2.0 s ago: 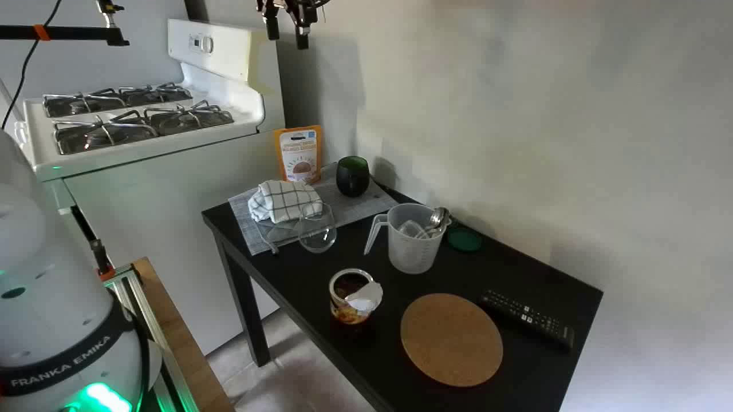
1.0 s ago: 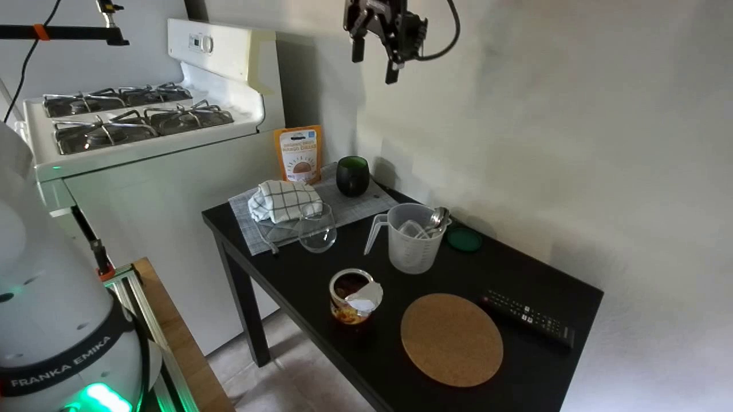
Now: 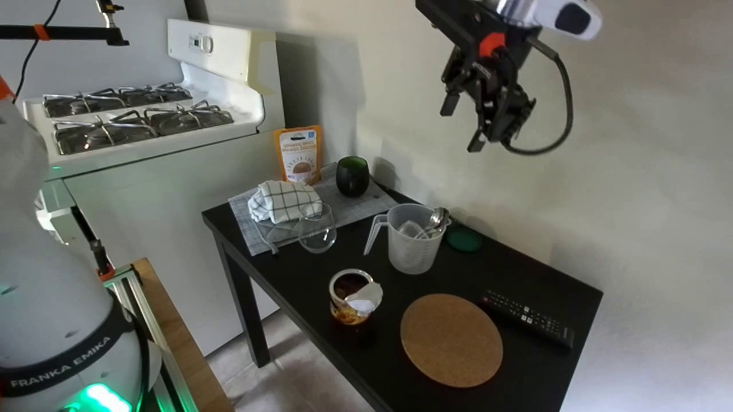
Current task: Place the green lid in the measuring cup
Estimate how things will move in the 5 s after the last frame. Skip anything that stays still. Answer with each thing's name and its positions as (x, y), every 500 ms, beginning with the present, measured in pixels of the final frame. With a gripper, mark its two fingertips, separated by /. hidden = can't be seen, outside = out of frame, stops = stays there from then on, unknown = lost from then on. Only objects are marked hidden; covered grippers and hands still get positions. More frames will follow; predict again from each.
gripper: (473, 151)/(446, 118) (545, 242)/(517, 203) (530, 259)/(505, 223) (513, 254)/(486, 221) (491, 258)/(465, 230) (491, 253)/(467, 230) (481, 252)/(468, 240) (482, 255)/(470, 243) (484, 253)/(469, 239) (486, 248)/(462, 223) (487, 249)/(468, 229)

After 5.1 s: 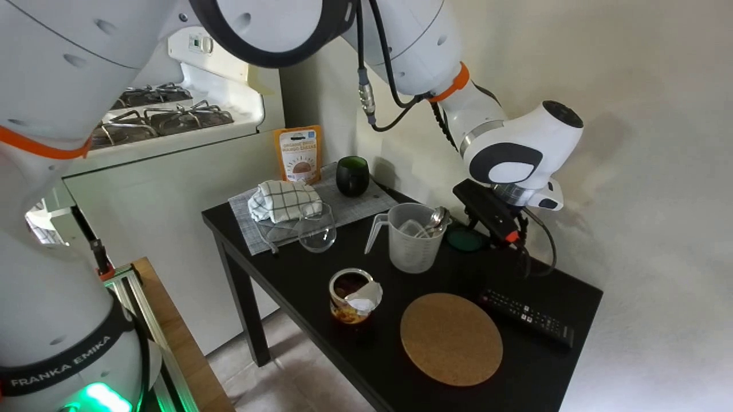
green lid: (464, 239) (464, 239) (464, 238) (468, 238) (481, 240) (483, 236) (462, 219) (440, 203) (425, 208) (416, 213) (418, 214)
gripper: (487, 250)/(470, 232) (481, 251)/(472, 240) (480, 252)/(477, 248) (480, 251)/(479, 251) (499, 244)/(499, 244) (515, 259)/(514, 258) (501, 242)/(500, 241) (461, 206)/(460, 206) (437, 202)/(436, 202) (433, 216)/(432, 216) (435, 217)/(434, 217)

